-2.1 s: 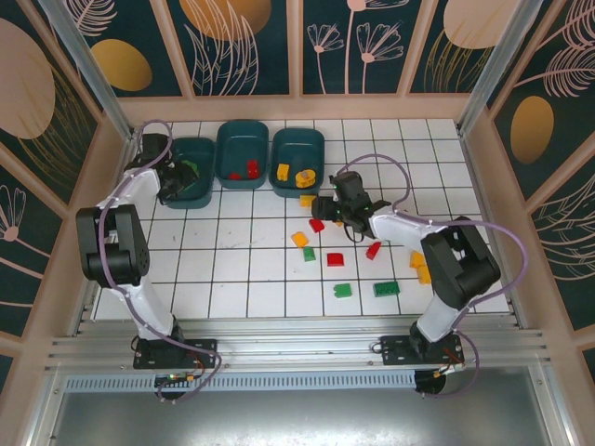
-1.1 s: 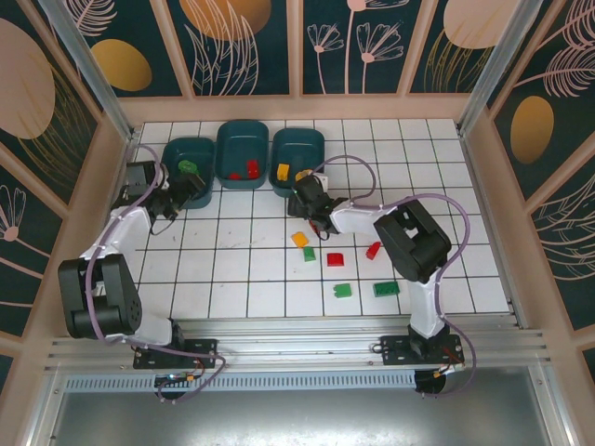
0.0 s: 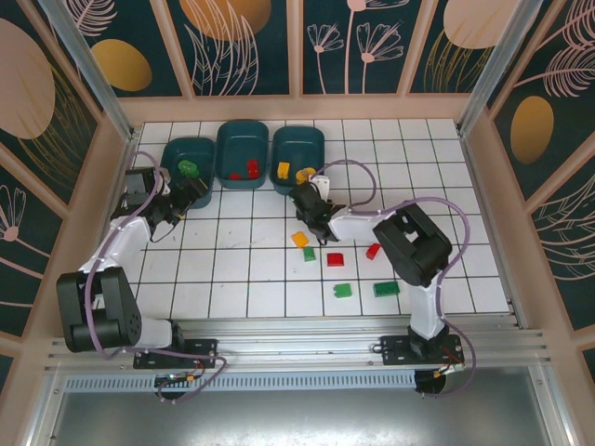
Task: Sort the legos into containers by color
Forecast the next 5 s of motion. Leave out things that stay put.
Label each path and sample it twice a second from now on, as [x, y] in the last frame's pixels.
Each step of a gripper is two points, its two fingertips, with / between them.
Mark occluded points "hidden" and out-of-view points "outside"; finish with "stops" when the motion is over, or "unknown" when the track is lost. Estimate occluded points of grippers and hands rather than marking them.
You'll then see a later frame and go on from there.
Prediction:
red lego brick: hidden [316, 225] [316, 225] [316, 225] [316, 225] hidden hidden hidden hidden hidden [244, 173]
robot's left gripper: [188, 206]/[203, 189] [235, 232]/[252, 221] [239, 234]/[262, 222] [269, 243]/[291, 233] [226, 221]/[250, 203] [213, 234]/[237, 217] [209, 233]/[233, 215] [187, 241]/[205, 217] [190, 240]/[209, 218] [209, 232]/[229, 216] [249, 244]/[274, 231]
robot's right gripper: [306, 202]/[320, 203] [291, 166]/[305, 166] [289, 164]/[308, 164] [312, 173]/[331, 174] [307, 217]/[328, 212] [310, 225]/[324, 222] [307, 220]/[316, 217] [261, 175]/[270, 172] [238, 163]/[252, 159] [257, 175]/[272, 170] [309, 212]/[328, 208]

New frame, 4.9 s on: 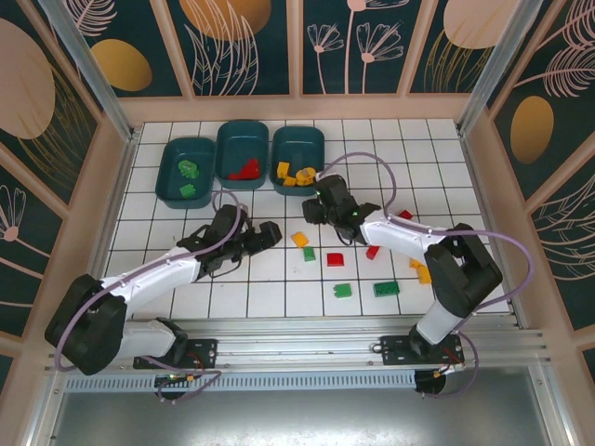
yellow lego brick: [299, 239] hidden hidden hidden hidden [296, 167] stops
robot's left gripper: [251, 245]/[277, 234] [213, 235]/[234, 217] [212, 239]/[234, 221] [212, 241]/[233, 223] [224, 258]/[243, 240] [244, 247]/[268, 234] [300, 252]/[321, 246] [298, 251]/[311, 248] [299, 250]/[306, 249] [293, 248]/[300, 248] [214, 187]/[220, 184]
robot's right gripper: [309, 206]/[327, 202] [294, 240]/[311, 233] [292, 235]/[301, 231] [286, 214]/[294, 211] [290, 153]/[299, 152] [290, 160]/[307, 158] [349, 193]/[368, 195] [354, 198]/[373, 200] [356, 198]/[374, 200] [354, 197]/[372, 200] [351, 199]/[369, 201]

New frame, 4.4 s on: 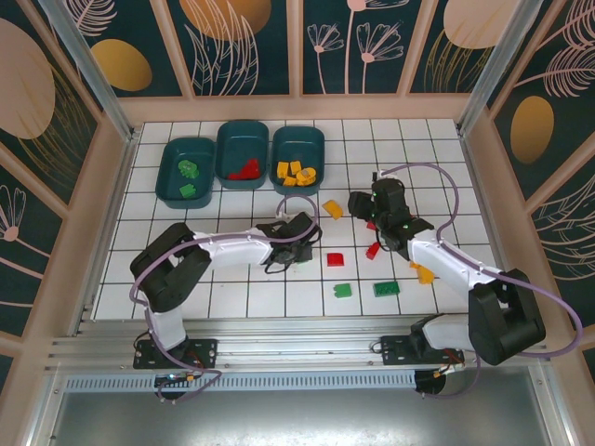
narrow red lego brick: [373, 250] [373, 250] [373, 250] [373, 250] [373, 250] hidden hidden hidden hidden [254, 163] [254, 163]
robot's left gripper: [296, 251]/[303, 250] [251, 206]/[257, 204] [180, 187]/[186, 183] [164, 173]/[187, 153] [192, 238]/[209, 216] [196, 242]/[212, 222] [204, 256]/[217, 233] [206, 259]/[219, 235] [207, 262]/[221, 238] [207, 252]/[220, 230] [239, 248]/[254, 233]
robot's right gripper: [356, 197]/[374, 199] [351, 198]/[370, 201] [349, 201]/[368, 203] [354, 211]/[377, 215] [367, 238]/[387, 245] [365, 243]/[371, 246] [311, 202]/[317, 203] [259, 174]/[266, 173] [246, 168]/[261, 165] [274, 170]/[293, 167] [332, 214]/[355, 210]

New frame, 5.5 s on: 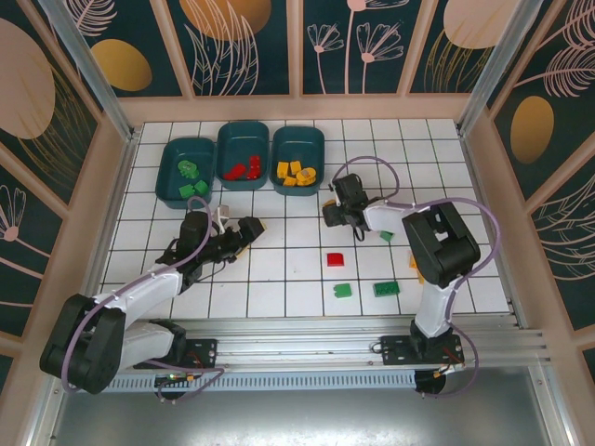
curved yellow lego brick: [333, 209] [335, 201] [310, 167] [300, 177] stops
red lego brick: [335, 259] [335, 259] [335, 259] [335, 259] [335, 259] hidden hidden hidden hidden hidden [243, 170]
robot's left gripper: [250, 243]/[265, 227] [247, 241]/[263, 225] [250, 247]/[268, 233] [258, 249]/[280, 238] [318, 249]/[344, 249] [318, 258]/[344, 263] [320, 258]/[336, 261] [321, 258]/[334, 260] [319, 249]/[331, 250] [254, 180]/[266, 177] [239, 163]/[250, 160]
robot's right gripper: [330, 214]/[349, 208] [332, 207]/[339, 205] [308, 174]/[315, 172] [299, 166]/[316, 163] [360, 202]/[380, 206] [389, 212]/[409, 220] [387, 214]/[407, 221] [386, 214]/[406, 221] [386, 214]/[405, 221] [383, 218]/[402, 225] [381, 217]/[402, 225]

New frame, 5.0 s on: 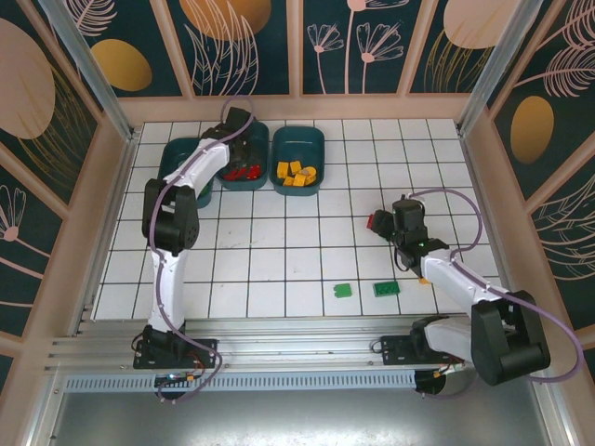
small green lego brick: [201, 188] hidden hidden hidden [201, 188] [200, 188] [199, 187] [198, 187] [179, 196] stops
robot's left gripper: [239, 163]/[250, 160] [229, 161]/[256, 153] [222, 207]/[246, 194] [224, 213]/[246, 199] [206, 231]/[231, 216] [186, 275]/[207, 252] [192, 278]/[211, 255] [193, 278]/[212, 255] [193, 277]/[214, 255] [220, 264]/[236, 247] [277, 250]/[295, 240]
robot's right gripper: [381, 217]/[401, 225] [381, 217]/[404, 226] [381, 223]/[400, 231] [386, 229]/[396, 233] [374, 212]/[383, 215] [246, 190]/[254, 188] [213, 189]/[220, 187] [197, 182]/[204, 179] [193, 180]/[209, 174] [322, 174]/[344, 176] [365, 217]/[387, 223]

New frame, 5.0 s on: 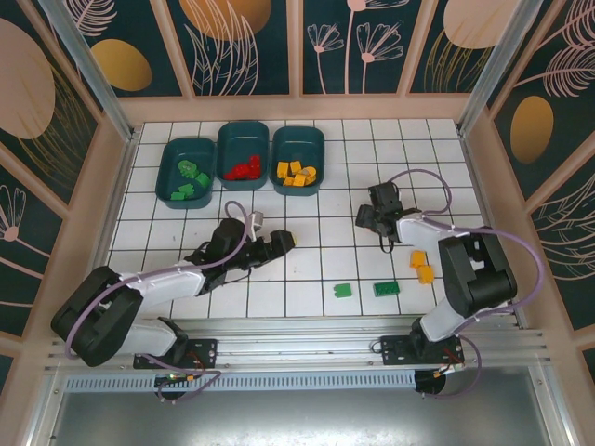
red lego brick: hidden hidden hidden hidden hidden [403, 217] hidden hidden hidden [249, 173] [249, 173]
robot's left gripper: [277, 250]/[295, 240] [261, 248]/[282, 236] [197, 247]/[213, 224] [205, 257]/[222, 235] [209, 253]/[225, 233] [246, 252]/[262, 236] [276, 247]/[295, 234] [230, 233]/[248, 215] [193, 259]/[210, 235] [200, 256]/[216, 234] [225, 252]/[240, 235]
robot's right gripper: [365, 217]/[388, 223] [369, 218]/[381, 222] [279, 183]/[291, 183] [243, 168]/[257, 165] [251, 164]/[271, 160] [392, 192]/[414, 203] [397, 214]/[412, 222] [369, 197]/[376, 200] [270, 169]/[278, 169] [246, 163]/[262, 160] [322, 181]/[343, 183]

